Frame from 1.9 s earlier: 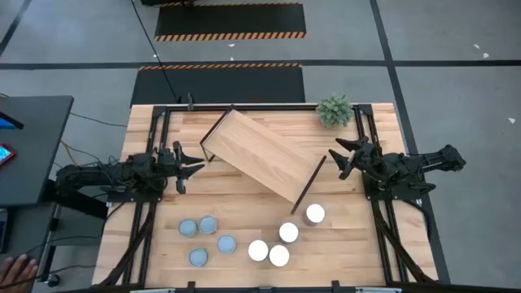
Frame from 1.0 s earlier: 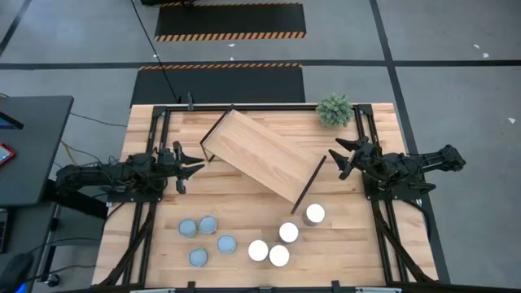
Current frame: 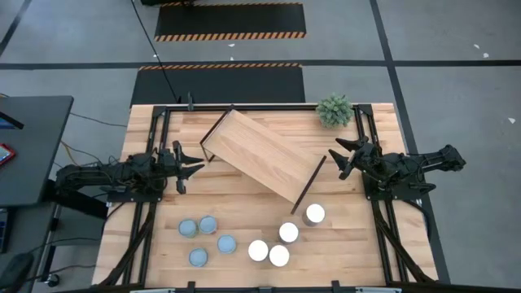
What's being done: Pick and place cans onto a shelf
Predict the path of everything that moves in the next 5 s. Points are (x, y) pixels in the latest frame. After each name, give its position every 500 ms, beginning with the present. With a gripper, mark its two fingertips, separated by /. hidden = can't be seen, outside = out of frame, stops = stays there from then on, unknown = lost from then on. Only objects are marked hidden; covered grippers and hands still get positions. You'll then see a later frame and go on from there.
robot's left gripper: (204, 160)/(204, 165) (200, 150)/(202, 155) (185, 139)/(184, 142) (174, 133)/(171, 135) (180, 135)/(175, 138) (186, 139)/(183, 146) (183, 138)/(180, 145) (183, 138)/(179, 145) (183, 139)/(180, 146) (185, 141)/(181, 148) (186, 144)/(183, 151)
robot's right gripper: (328, 149)/(336, 139) (328, 149)/(336, 138) (346, 129)/(350, 124) (356, 124)/(352, 122) (357, 124)/(351, 122) (342, 135)/(343, 130) (330, 176)/(334, 168) (331, 196)/(336, 186) (336, 199)/(340, 186) (334, 207)/(338, 191) (327, 222)/(331, 200)

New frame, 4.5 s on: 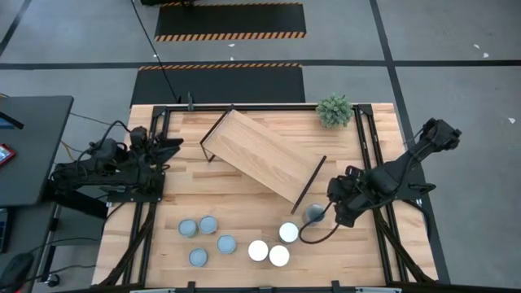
can with silver lid: (313, 215) (313, 215) (313, 215) (313, 215) (313, 216) (321, 226) (315, 205) (304, 169) hidden hidden (304, 160)
robot's right gripper: (334, 207)/(338, 191) (327, 222)/(331, 200) (320, 223)/(322, 200) (314, 223)/(315, 201) (313, 223)/(313, 206) (322, 236)/(320, 219) (317, 211)/(317, 196) (299, 169)/(306, 154) (300, 162)/(311, 150) stops

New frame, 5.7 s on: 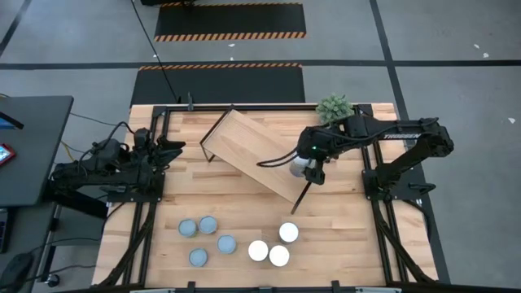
can with silver lid: (301, 165) (300, 164) (300, 164) (300, 164) (299, 163) (301, 159) (305, 156) stops
robot's left gripper: (186, 144)/(183, 151) (186, 144)/(183, 151) (186, 144)/(183, 151) (186, 144)/(183, 151) (186, 144)/(183, 151) (187, 145)/(183, 152) (187, 146)/(183, 152) (187, 146)/(183, 152) (187, 147)/(183, 154) (187, 148)/(183, 154) (192, 153)/(186, 161)
robot's right gripper: (302, 173)/(307, 151) (303, 172)/(306, 150) (308, 172)/(301, 149) (304, 171)/(296, 149) (301, 170)/(295, 151) (299, 165)/(305, 148) (302, 160)/(313, 146) (302, 162)/(314, 147) (297, 159)/(311, 142) (282, 140)/(295, 122) (269, 169)/(269, 147)

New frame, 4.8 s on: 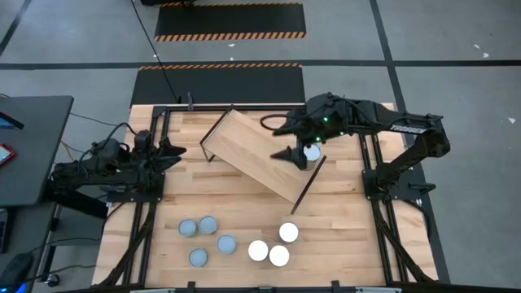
can with silver lid: (288, 233) (288, 233) (288, 233) (288, 233) (288, 233) (288, 233) hidden hidden hidden hidden (267, 235)
robot's left gripper: (187, 151)/(182, 158) (198, 159)/(193, 167) (203, 167)/(197, 177) (207, 182)/(200, 194) (213, 200)/(207, 213) (217, 205)/(212, 218) (216, 207)/(211, 219) (208, 198)/(204, 209) (204, 189)/(199, 200) stops
robot's right gripper: (269, 157)/(272, 136) (269, 179)/(270, 155) (267, 196)/(269, 170) (269, 199)/(273, 173) (272, 199)/(275, 173) (278, 230)/(273, 202) (291, 243)/(277, 220) (293, 240)/(276, 221) (299, 242)/(282, 224) (296, 242)/(283, 226) (284, 234)/(273, 218)

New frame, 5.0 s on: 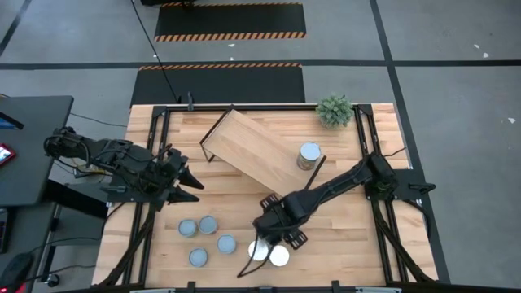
can with silver lid: (267, 235) (247, 201) (259, 178) (271, 161) (279, 175) (285, 180) hidden hidden hidden (292, 179) hidden
robot's left gripper: (204, 188)/(199, 199) (204, 183)/(200, 194) (206, 164)/(206, 177) (206, 157)/(207, 169) stops
robot's right gripper: (284, 234)/(273, 218) (256, 208)/(248, 189) (257, 173)/(252, 153) (285, 166)/(276, 147) (291, 183)/(281, 164) (296, 188)/(286, 171) (299, 190)/(287, 170) (297, 183)/(285, 162) (293, 187)/(285, 164) (288, 192)/(281, 168) (290, 200)/(281, 180)

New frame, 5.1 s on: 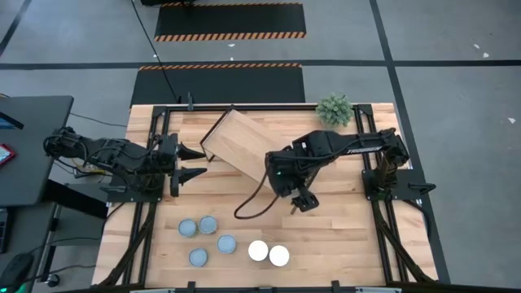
robot's left gripper: (206, 156)/(207, 169) (206, 157)/(207, 171) (206, 157)/(207, 171) (206, 157)/(207, 171) (206, 159)/(207, 172) (206, 160)/(207, 173) (206, 160)/(207, 174) (206, 160)/(207, 174) (207, 162)/(207, 175) (206, 172)/(204, 185) (209, 173)/(208, 186)
robot's right gripper: (292, 205)/(282, 185) (286, 206)/(279, 186) (276, 196)/(271, 174) (269, 195)/(265, 173) (269, 193)/(265, 171) (268, 184)/(266, 162) (281, 184)/(277, 163) (293, 184)/(287, 163) (287, 182)/(283, 160) (259, 202)/(255, 178) (259, 221)/(256, 197)

